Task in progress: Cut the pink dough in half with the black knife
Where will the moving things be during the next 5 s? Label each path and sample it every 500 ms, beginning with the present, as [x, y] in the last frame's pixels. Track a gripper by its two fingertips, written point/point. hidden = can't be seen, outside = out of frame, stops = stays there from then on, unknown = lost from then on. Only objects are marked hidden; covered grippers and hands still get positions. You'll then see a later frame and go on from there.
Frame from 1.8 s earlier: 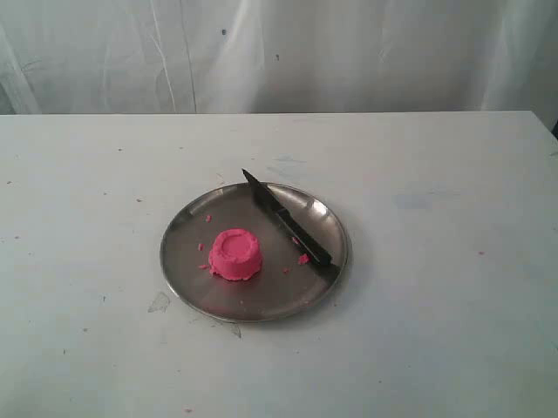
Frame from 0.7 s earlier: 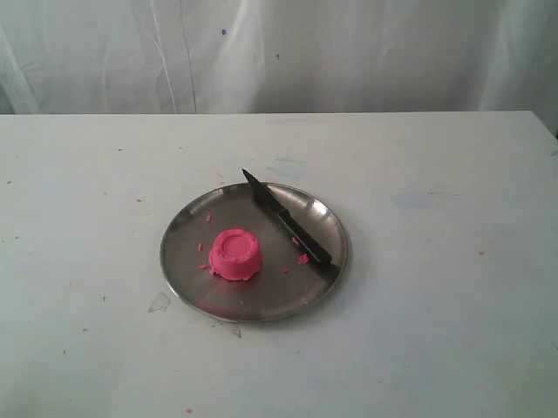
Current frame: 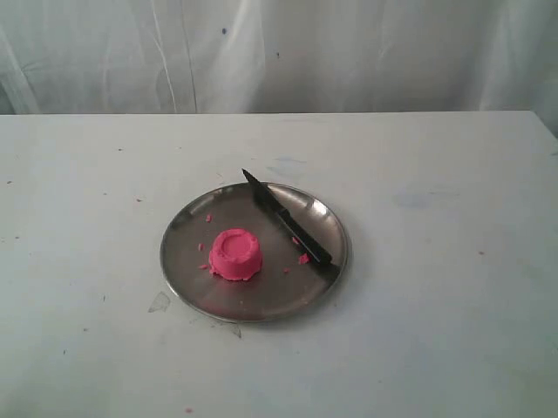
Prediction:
black knife: [289, 219] [289, 219] [289, 219] [289, 219] [290, 219] [291, 219] [292, 219] [293, 218] [306, 231] [323, 256] [327, 262]
robot's right gripper: outside outside [490, 264]/[490, 264] [338, 225]/[338, 225] [299, 216]/[318, 201] [291, 245]/[311, 231] [288, 245]/[308, 231] [296, 247]/[308, 239] [315, 255]/[329, 246] [341, 282]/[355, 272] [347, 299]/[361, 289]

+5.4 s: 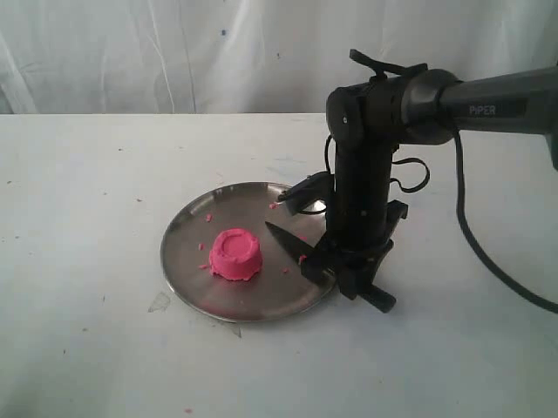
black knife: [330, 266] [323, 260] [321, 260] [321, 259] [321, 259] [321, 259] hidden hidden hidden hidden hidden
robot's right gripper: [348, 300]/[361, 290] [336, 292]/[355, 277] [330, 264]/[351, 248] [316, 245]/[333, 215] [352, 293]/[365, 244] [350, 311]/[362, 265] [366, 301]/[376, 256] [373, 296]/[381, 259] [374, 285]/[378, 269] [384, 260]/[389, 244] [370, 263]/[382, 253]

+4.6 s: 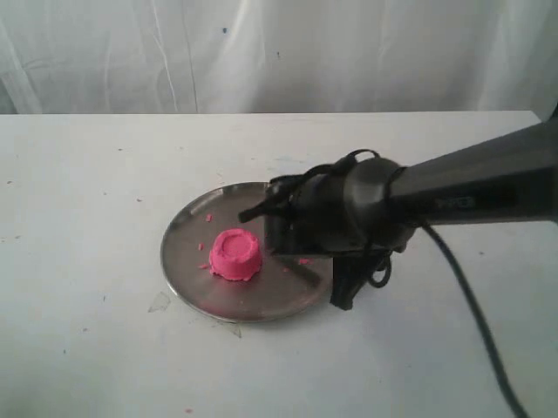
black knife: hidden hidden [312, 203] [303, 202] [305, 220] [289, 235] [274, 238] [273, 247] [275, 254] stops
robot's left gripper: outside outside outside outside [101, 198]/[104, 200] [119, 158]/[122, 159] [56, 225]/[59, 227] [177, 215]/[180, 216] [203, 206]/[205, 207] [204, 216]/[206, 217] [217, 201]/[219, 202]
robot's right gripper: [389, 249]/[394, 234] [360, 268]/[372, 259] [343, 262]/[355, 255] [333, 262]/[345, 255] [345, 277]/[357, 269] [321, 262]/[331, 252] [324, 272]/[331, 261] [322, 294]/[330, 283] stops

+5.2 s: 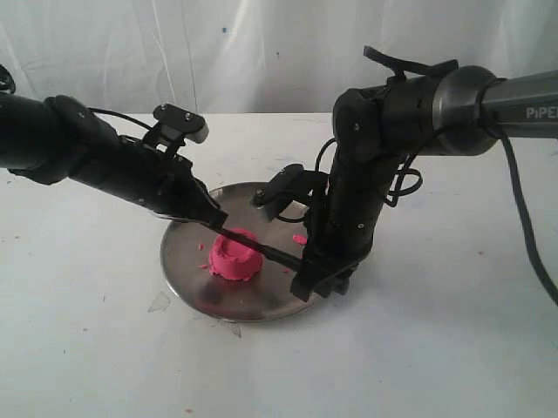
black knife: [274, 255] [272, 257] [271, 262] [270, 264] [269, 266] [268, 269] stops
robot's left gripper: [217, 208]/[220, 209] [215, 221]/[218, 222] [215, 224]/[217, 225] [213, 232]/[215, 233] [212, 230]/[214, 231] [214, 210]/[217, 211] [214, 230]/[217, 231] [212, 238]/[215, 239] [212, 239]/[214, 240] [216, 233]/[219, 234] [220, 232]/[222, 233]
robot's right gripper: [318, 293]/[327, 282] [313, 304]/[322, 293] [309, 307]/[318, 297] [308, 308]/[317, 298] [307, 309]/[317, 299] [307, 310]/[316, 299] [307, 310]/[316, 299] [307, 311]/[316, 301] [308, 315]/[317, 304] stops

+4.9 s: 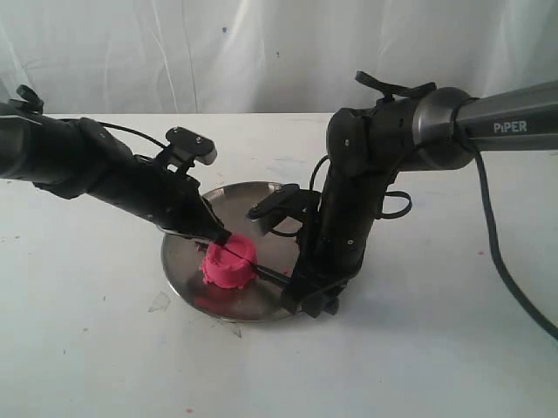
black knife: [268, 273] [267, 273] [267, 274] [267, 275] [266, 277] [265, 276] [269, 273] [285, 261] [290, 257] [294, 253] [278, 262]
pink dough half: [239, 250] [239, 250] [238, 251] [238, 251] [238, 251] [238, 251] [242, 249] [259, 238] [265, 234] stops
robot's left gripper: [220, 229]/[223, 230] [213, 233]/[215, 234] [211, 239]/[214, 240] [212, 239]/[214, 240] [212, 241]/[215, 242] [214, 210]/[216, 211] [186, 197]/[188, 198] [181, 185]/[184, 186] stops
robot's right gripper: [307, 316]/[316, 305] [308, 316]/[317, 306] [308, 316]/[317, 306] [306, 318]/[315, 308] [306, 321]/[315, 311] [305, 321]/[315, 312] [305, 321]/[315, 312] [320, 312]/[331, 303] [326, 304]/[337, 296] [326, 297]/[337, 288] [309, 306]/[321, 298]

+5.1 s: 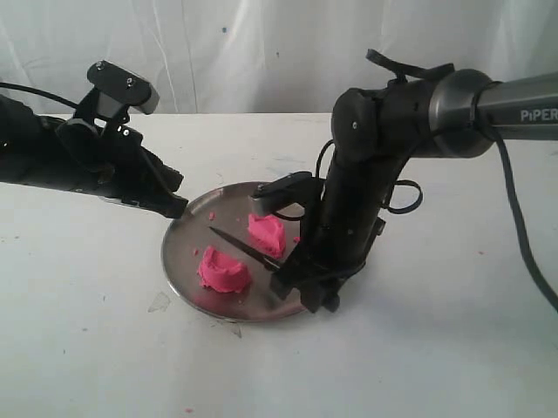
black knife: [274, 265] [263, 293] [276, 260] [288, 228] [300, 196] [298, 207] [295, 213] stops
pink dough half: [224, 271] [211, 280] [211, 280] [211, 280] [211, 280] [211, 280] [213, 279] stops
robot's left gripper: [179, 181]/[182, 182] [179, 181]/[182, 182] [177, 178]/[180, 179] [177, 178]/[180, 179] [177, 178]/[180, 179] [177, 178]/[180, 179] [177, 178]/[180, 179] [147, 144]/[150, 146] outside outside outside
robot's right gripper: [307, 308]/[318, 300] [302, 338]/[313, 329] [323, 244]/[335, 233] [344, 222]/[356, 214] [327, 233]/[338, 225] [327, 248]/[337, 240] [318, 257]/[338, 242] [337, 185]/[357, 175] [458, 97]/[458, 97] outside outside

